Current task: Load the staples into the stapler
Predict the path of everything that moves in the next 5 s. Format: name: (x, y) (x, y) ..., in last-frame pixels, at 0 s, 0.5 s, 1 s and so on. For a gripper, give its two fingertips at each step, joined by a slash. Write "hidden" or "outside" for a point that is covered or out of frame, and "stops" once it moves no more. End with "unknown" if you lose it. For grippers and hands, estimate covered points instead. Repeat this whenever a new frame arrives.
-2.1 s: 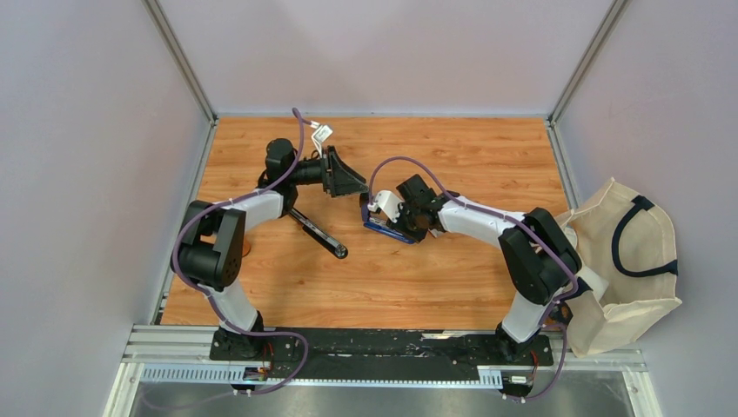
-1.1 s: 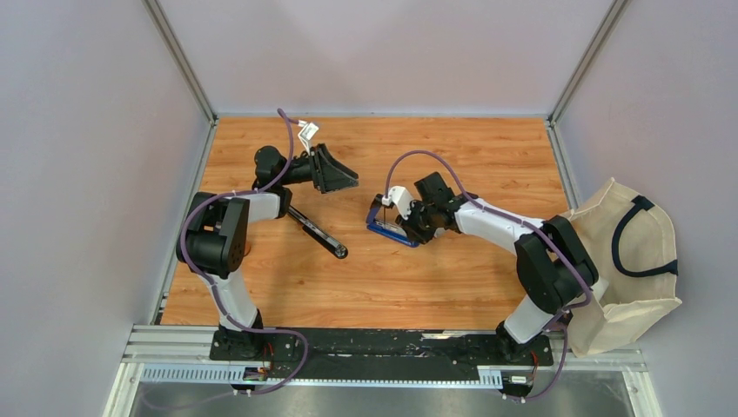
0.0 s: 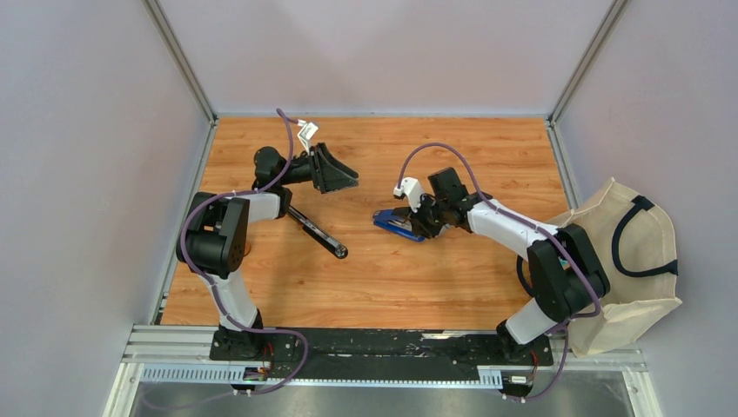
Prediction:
black stapler: (309, 226) (309, 226) (309, 226) (309, 226) (309, 226) (309, 226) (309, 226) (308, 227) (307, 229) (322, 227) (330, 228)
robot's left gripper: (358, 174)/(358, 181) (358, 174)/(358, 181) (358, 174)/(358, 181) (342, 159)/(350, 167) (303, 166)/(321, 177) (268, 178)/(288, 182) (266, 178)/(286, 182) (266, 181)/(286, 185) (267, 181)/(287, 186) (271, 182)/(289, 184) (286, 197)/(304, 195)
robot's right gripper: (414, 231)/(416, 228) (414, 236)/(417, 230) (414, 238)/(420, 227) (414, 230)/(424, 212) (391, 236)/(398, 217) (339, 244)/(346, 228) (335, 253)/(341, 240) (339, 251)/(342, 242) (340, 247)/(342, 244) (368, 244)/(369, 241) (370, 248)/(371, 246)

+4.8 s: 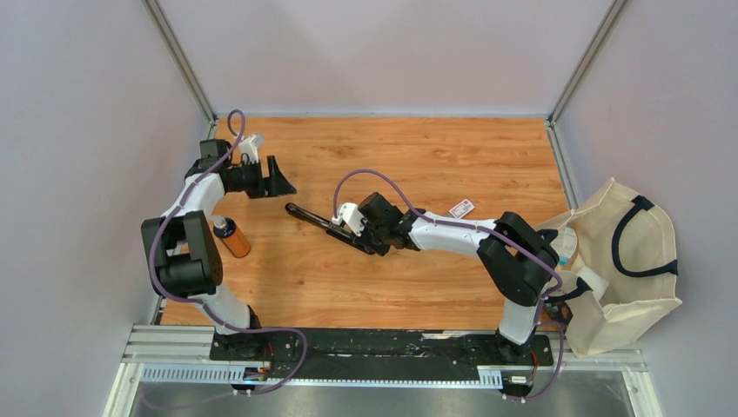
robot's left gripper: (280, 192)/(297, 190) (287, 204)/(305, 202) (288, 201)/(306, 200) (283, 197)/(303, 197) (290, 199)/(310, 201) (289, 201)/(311, 203) (282, 204)/(305, 206) (288, 210)/(310, 213) (293, 194)/(314, 199) (305, 180)/(323, 187) (335, 193)/(344, 202)

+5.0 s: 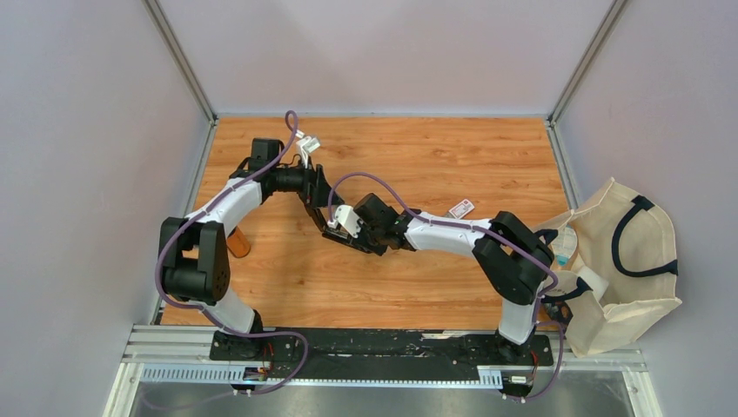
black stapler: (338, 226) (338, 226) (338, 227) (338, 227) (338, 227) (339, 228) (341, 229) (343, 231) (347, 235) (351, 235) (355, 236)
robot's left gripper: (335, 193)/(344, 201) (339, 194)/(346, 203) (340, 195)/(349, 205) (319, 188)/(337, 199) (318, 193)/(335, 204) (324, 192)/(338, 202) (332, 200)/(344, 204) (335, 188)/(343, 194) (304, 176)/(313, 186) (296, 200)/(305, 211) (277, 211)/(286, 223)

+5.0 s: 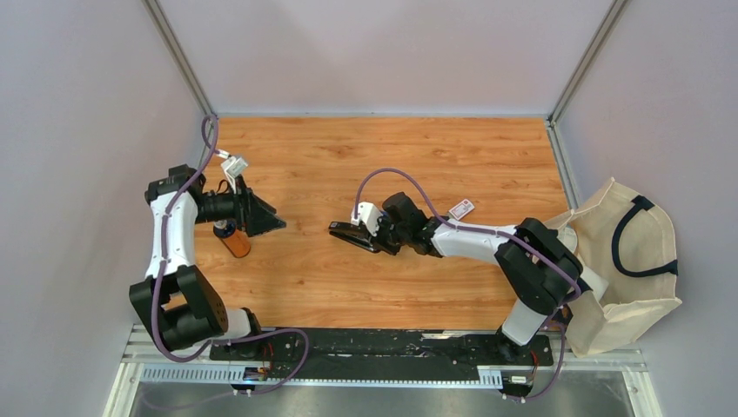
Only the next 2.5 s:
robot's left gripper: (277, 211)/(286, 223) (270, 193)/(278, 212) (268, 192)/(276, 210) (264, 210)/(279, 222) (226, 181)/(257, 192) (213, 195)/(251, 206)
robot's right gripper: (375, 244)/(376, 242) (381, 245)/(382, 242) (384, 246)/(389, 237) (369, 244)/(378, 218) (415, 197)/(444, 171) (506, 163)/(557, 161)

